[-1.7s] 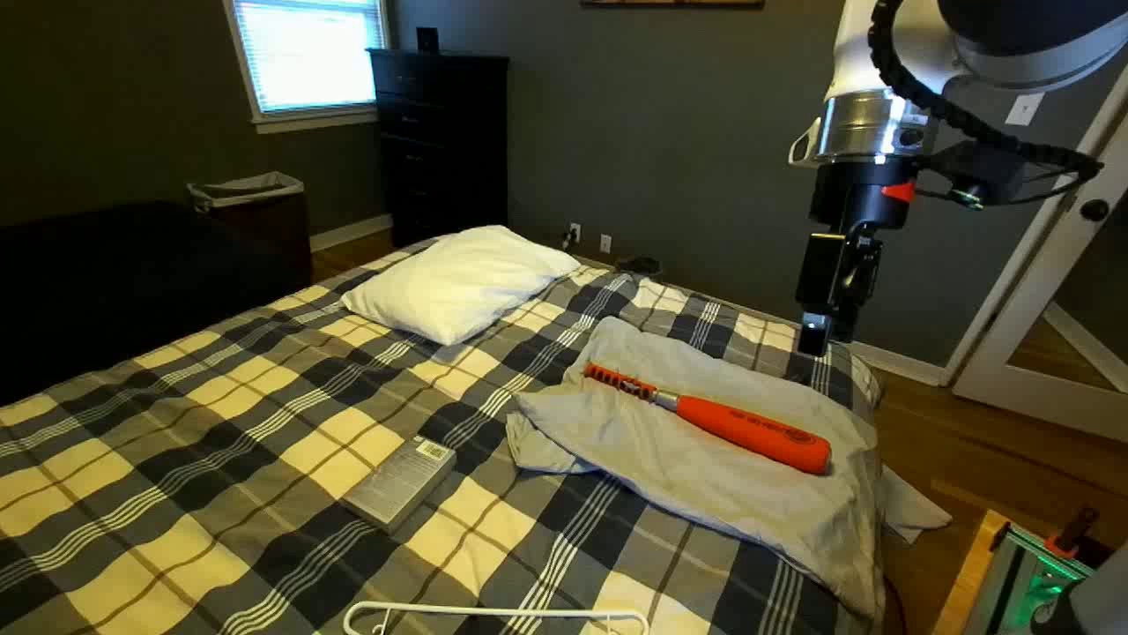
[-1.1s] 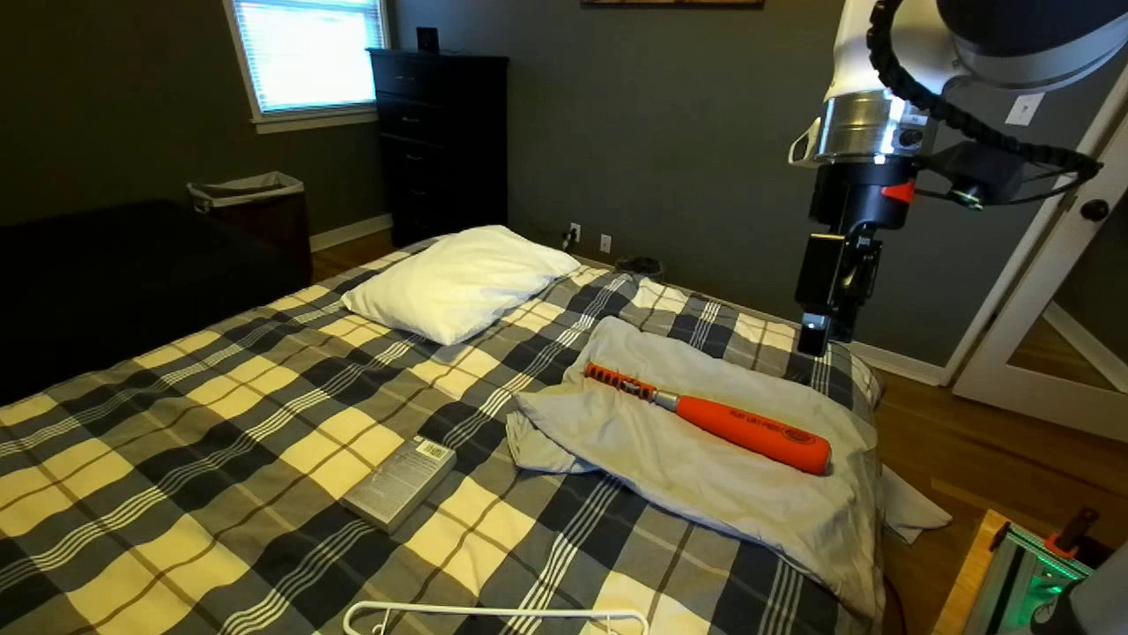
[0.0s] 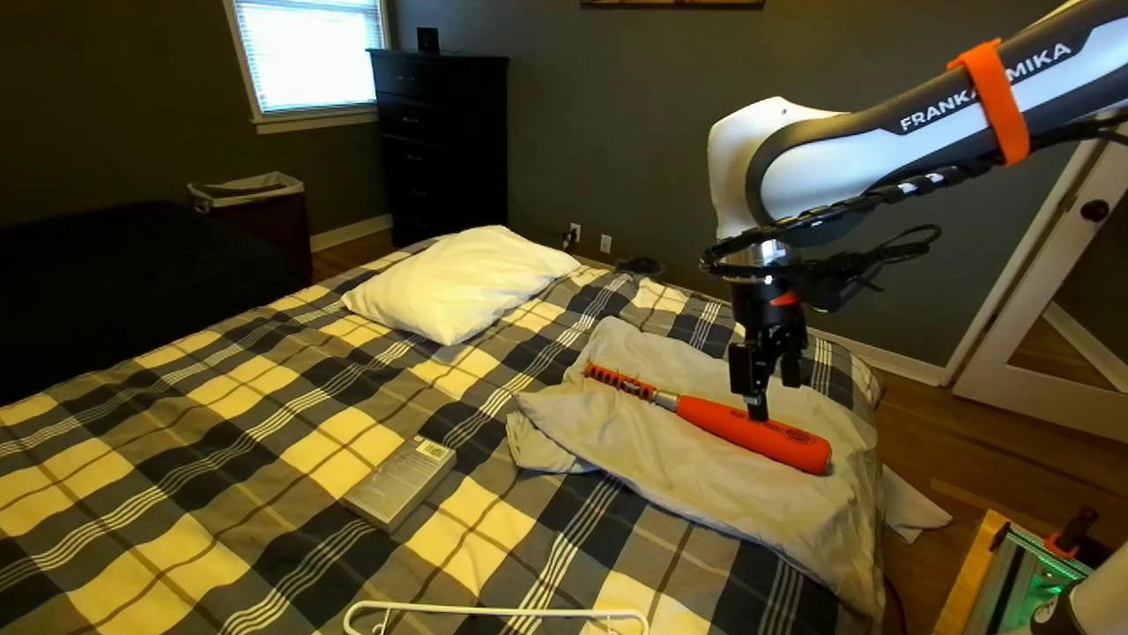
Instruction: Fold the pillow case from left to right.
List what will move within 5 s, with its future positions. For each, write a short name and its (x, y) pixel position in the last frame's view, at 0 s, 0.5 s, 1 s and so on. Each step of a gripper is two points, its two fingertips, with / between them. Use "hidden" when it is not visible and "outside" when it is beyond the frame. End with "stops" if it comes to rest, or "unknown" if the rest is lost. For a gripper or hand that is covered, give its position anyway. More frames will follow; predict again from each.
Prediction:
grey pillowcase: (731, 444) (731, 444) (731, 444) (731, 444) (731, 444) (731, 444) (731, 444) (735, 443) (740, 441) (747, 433) (749, 422)
gripper: (792, 386)/(762, 418) (735, 343)/(718, 385) (654, 359)/(632, 392) (634, 364)/(611, 396) (595, 394)/(572, 426) (577, 419)/(557, 449) (569, 430)/(559, 444) (570, 417)/(569, 418) (590, 386)/(590, 386) (608, 361)/(607, 361) (663, 312)/(662, 312)

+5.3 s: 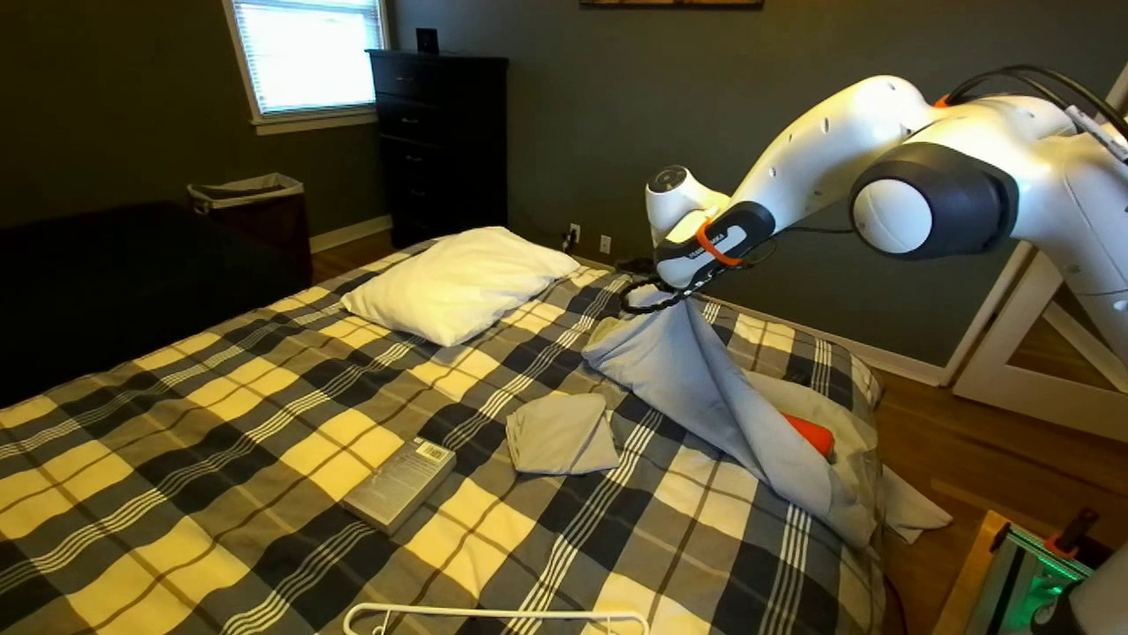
gripper: (685, 291)/(683, 292) (686, 298)/(666, 312) (686, 324)/(654, 348) (710, 379)/(669, 401) (753, 416)/(703, 434) (778, 419)/(728, 439) (836, 420)/(790, 446) (863, 439)/(821, 469) (821, 438)/(778, 463) (794, 462)/(752, 483) (790, 467)/(758, 481)

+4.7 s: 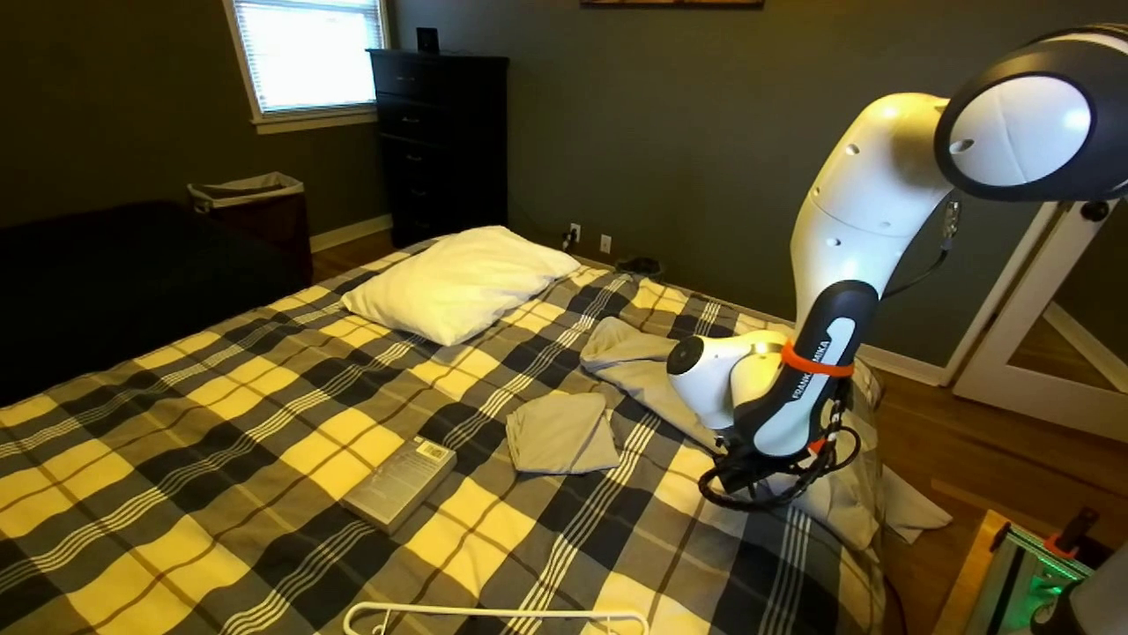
gripper: (793, 464)/(752, 484) (788, 470)/(765, 480) (779, 478)/(778, 478) (803, 451)/(802, 451) (794, 443)/(793, 443) (759, 449)/(759, 449) (807, 418)/(807, 418) (838, 386)/(838, 386) (867, 400)/(836, 397) (892, 427)/(834, 423) (917, 419)/(859, 410)

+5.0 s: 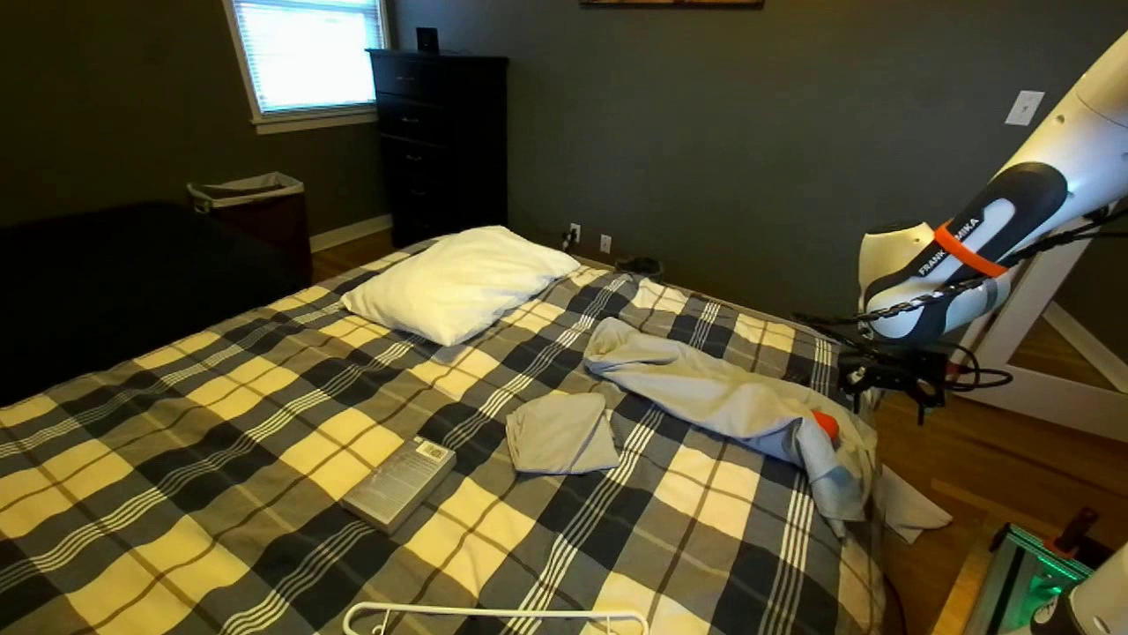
gripper: (917, 419)/(859, 410) (934, 416)/(875, 417) (912, 420)/(860, 428) (863, 423)/(815, 426) (819, 429)/(776, 435) (803, 444)/(770, 450) (813, 434)/(787, 442) (832, 429)/(811, 445) (828, 429)/(809, 444) (803, 450)/(787, 458) (809, 443)/(791, 450)

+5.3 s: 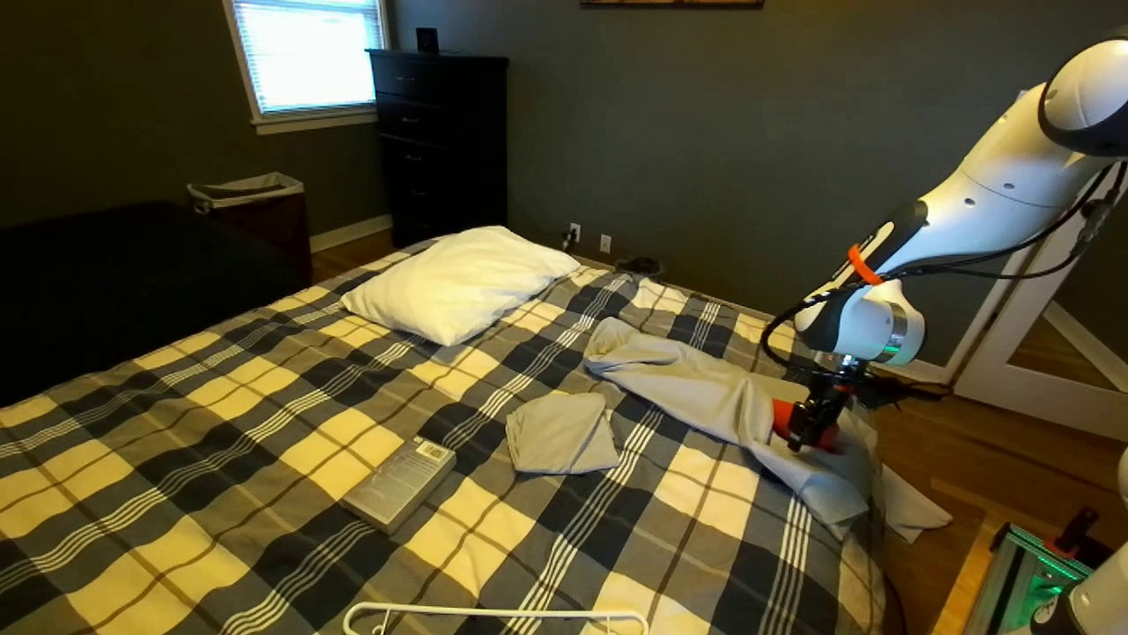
grey pillowcase: (745, 409) (745, 409) (745, 409) (746, 408) (747, 406) (763, 396) (763, 394) (754, 395) (745, 397) stops
gripper: (811, 443)/(795, 449) (810, 446)/(794, 451) (802, 455)/(793, 458) (796, 455)/(796, 455) (816, 408)/(816, 409) (860, 345)/(860, 346) (862, 343)/(862, 343) (862, 341)/(861, 342) (861, 333)/(842, 344) (804, 346)/(785, 366) (797, 373)/(786, 396)

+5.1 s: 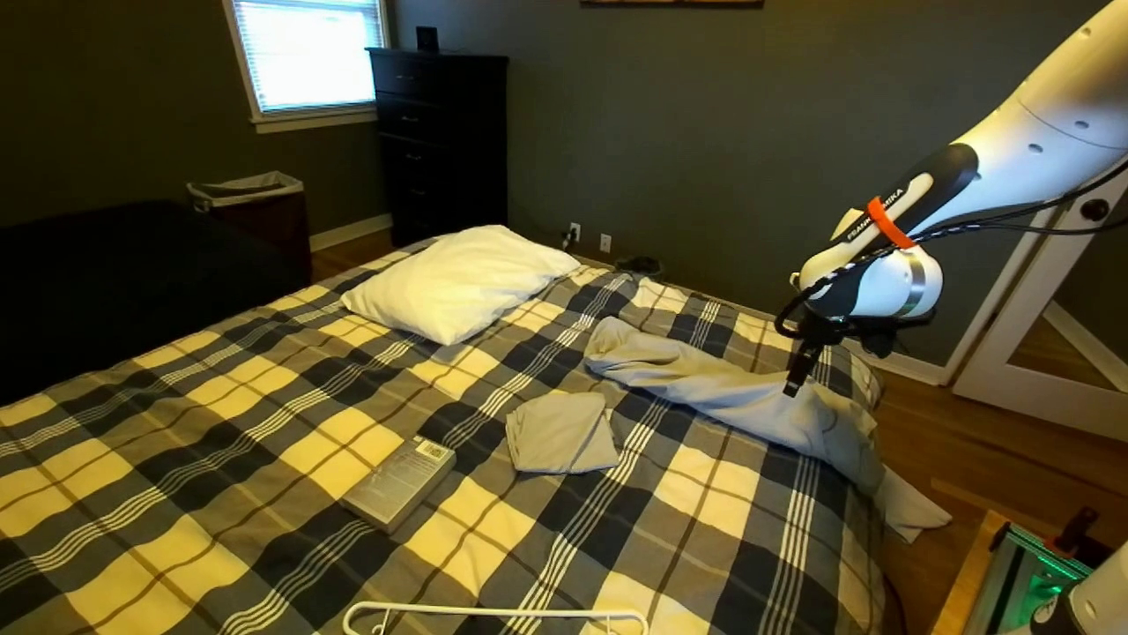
grey pillowcase: (744, 397) (744, 397) (744, 397) (744, 397) (744, 397) (743, 398) (720, 399) (678, 399) (639, 401) (618, 420) (603, 434)
gripper: (800, 371)/(790, 394) (802, 366)/(795, 388) (762, 350)/(759, 376) (744, 373)/(739, 396) (727, 402)/(722, 423) (724, 406)/(721, 419) (702, 410)/(701, 418) (641, 408)/(642, 414) (639, 404)/(639, 411) (611, 428)/(609, 441) (592, 444)/(586, 471)

